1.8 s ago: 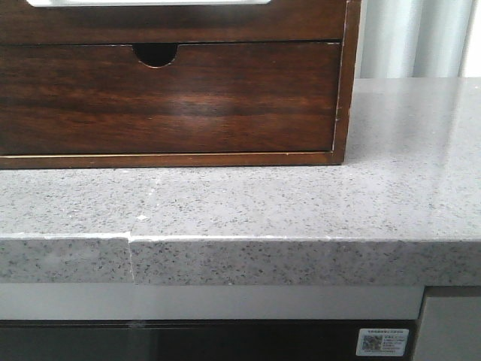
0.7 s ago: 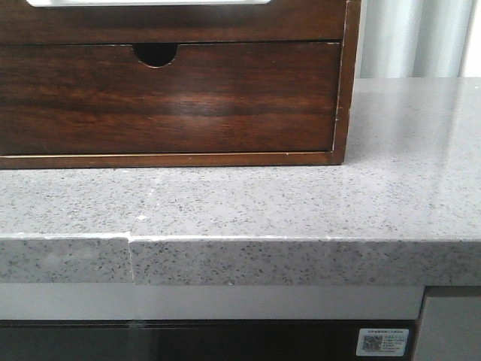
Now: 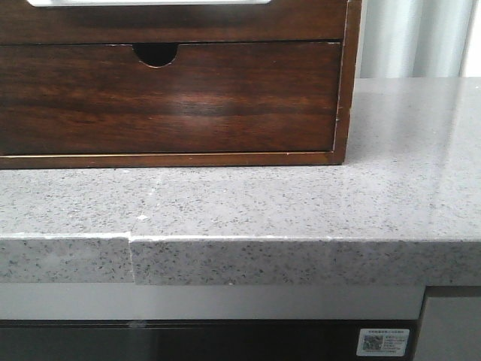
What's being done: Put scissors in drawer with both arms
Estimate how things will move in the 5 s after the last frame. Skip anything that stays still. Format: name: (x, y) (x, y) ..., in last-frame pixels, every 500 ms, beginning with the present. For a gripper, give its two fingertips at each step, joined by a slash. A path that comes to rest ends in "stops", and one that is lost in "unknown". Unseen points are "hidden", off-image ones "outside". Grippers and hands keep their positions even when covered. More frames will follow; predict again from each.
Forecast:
wooden drawer with white handle: (173, 20) (173, 20) (173, 20) (173, 20) (173, 20) (173, 20) (173, 20) (173, 20) (173, 20) (174, 20) (183, 23)
left gripper: outside outside outside outside outside outside outside (54, 10)/(42, 1) (77, 7)/(66, 0) (79, 3)/(68, 0) (43, 2)/(32, 0)

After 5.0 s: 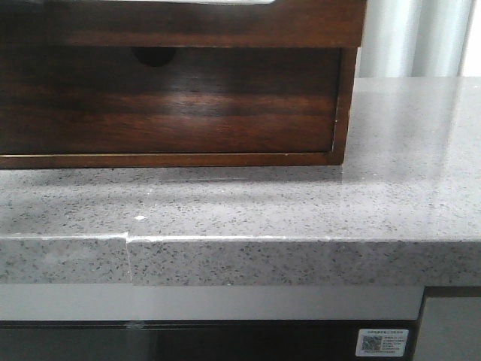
wooden drawer with white handle: (183, 23) (201, 34) (205, 37) stops

